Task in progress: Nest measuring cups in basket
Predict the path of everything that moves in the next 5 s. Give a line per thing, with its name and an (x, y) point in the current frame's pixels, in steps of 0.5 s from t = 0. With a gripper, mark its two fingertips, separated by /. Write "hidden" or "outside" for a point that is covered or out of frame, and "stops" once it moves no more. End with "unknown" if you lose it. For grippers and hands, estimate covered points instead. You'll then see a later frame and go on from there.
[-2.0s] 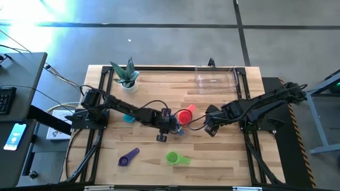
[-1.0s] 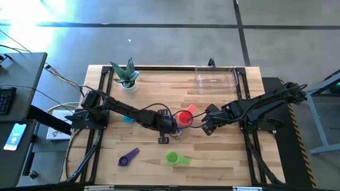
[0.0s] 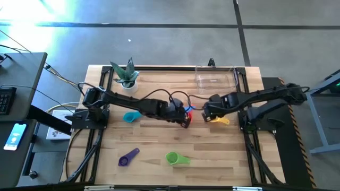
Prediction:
red measuring cup: (186, 116) (185, 116) (182, 116) (178, 114) stops
robot's left gripper: (184, 117)/(184, 117) (189, 117)/(189, 117) (187, 116)/(187, 116) (181, 115)/(181, 115) (179, 115)/(180, 115) (178, 115)/(180, 117) (169, 111)/(171, 113) (160, 102)/(162, 104) (151, 96)/(153, 98) (150, 96)/(152, 98) (147, 101)/(148, 104)
robot's right gripper: (210, 115)/(215, 113) (211, 110)/(216, 108) (211, 109)/(216, 108) (211, 109)/(216, 107) (210, 109)/(215, 107) (208, 109)/(213, 107) (200, 114)/(204, 112) (190, 116)/(194, 114) (187, 118)/(191, 115) (187, 113)/(192, 111) (189, 120)/(193, 118)

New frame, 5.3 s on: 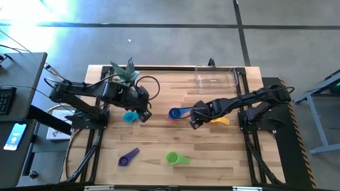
yellow measuring cup: (217, 118) (217, 118) (217, 118) (214, 118) (206, 117) (194, 114) (182, 111) (180, 111) stops
robot's left gripper: (145, 105)/(147, 108) (145, 106)/(147, 108) (145, 106)/(147, 108) (145, 106)/(147, 109) (144, 111)/(146, 113) stops
robot's right gripper: (197, 120)/(201, 118) (207, 119)/(211, 116) (207, 121)/(211, 118) (208, 121)/(209, 121) (195, 118)/(195, 118) (182, 113)/(182, 113) (178, 117)/(178, 117) stops

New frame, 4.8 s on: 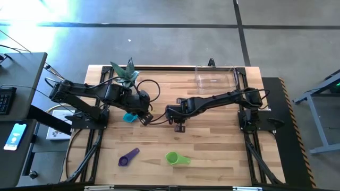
robot's left gripper: (146, 112)/(148, 114) (142, 119)/(144, 121) (131, 125)/(133, 128) (127, 133)/(128, 136) (118, 141)/(120, 143) (119, 149)/(121, 151) stops
robot's right gripper: (176, 118)/(176, 116) (176, 122)/(177, 120) (179, 136)/(179, 133) (177, 145)/(178, 143) (171, 148)/(173, 145) (173, 151)/(175, 147) (173, 155)/(175, 151) (174, 154)/(176, 150) stops

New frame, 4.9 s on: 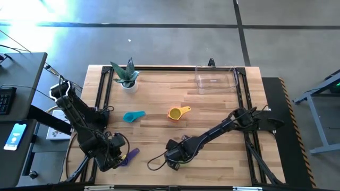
green measuring cup: (177, 158) (175, 148) (176, 126) (176, 117) (177, 113) stops
robot's left gripper: (120, 150)/(121, 152) (122, 148)/(123, 151) (125, 145)/(126, 147) (129, 140)/(131, 142) (131, 136)/(133, 139) (133, 134)/(135, 136) (134, 131)/(136, 133) (134, 131)/(136, 132) (132, 122)/(135, 123) (129, 118)/(132, 119) (130, 118)/(133, 119)
robot's right gripper: (176, 153)/(176, 153) (172, 141)/(172, 141) (172, 123)/(172, 123) (173, 114)/(173, 114) (175, 109)/(175, 109) (176, 111)/(176, 111) (176, 111)/(176, 110) (178, 112)/(177, 109) (178, 104)/(177, 100) stops

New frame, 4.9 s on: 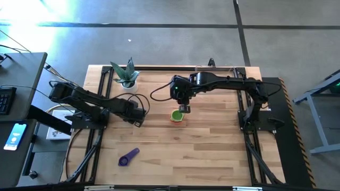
teal measuring cup: hidden hidden hidden hidden hidden (150, 110) (151, 108) (152, 108) (153, 108) (156, 108) (165, 108)
robot's left gripper: (130, 118)/(132, 119) (132, 118)/(135, 120) (131, 120)/(133, 122) (135, 123)/(135, 123) (144, 122)/(145, 122) (150, 119)/(150, 120) (151, 117)/(151, 117) (153, 117)/(153, 117) (153, 116)/(153, 117) (154, 116)/(154, 116) (162, 116)/(162, 116)
robot's right gripper: (178, 102)/(178, 98) (178, 102)/(178, 98) (178, 102)/(178, 98) (181, 102)/(181, 99) (190, 109)/(190, 105) (197, 114)/(197, 111) (186, 102)/(187, 99) (184, 104)/(185, 102) (186, 106)/(186, 104) (188, 112)/(189, 109) (189, 107)/(190, 104)

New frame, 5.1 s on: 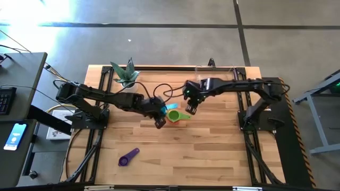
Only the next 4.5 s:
teal measuring cup: (166, 108) (172, 102) (176, 107) (177, 112) (178, 115) stops
robot's left gripper: (165, 116)/(165, 116) (172, 107)/(172, 107) (175, 112)/(175, 112) (175, 117)/(175, 118) (174, 118)/(174, 119) (173, 118)/(174, 120) (154, 122)/(154, 124) (134, 142)/(135, 144) (123, 153)/(124, 154) (121, 155)/(122, 156)
robot's right gripper: (189, 105)/(191, 102) (196, 92)/(198, 90) (197, 90)/(200, 87) (198, 90)/(201, 88) (199, 90)/(201, 88) (198, 91)/(201, 89) (198, 93)/(200, 91) (197, 95)/(199, 93) (196, 95)/(199, 94) (196, 100)/(198, 98)

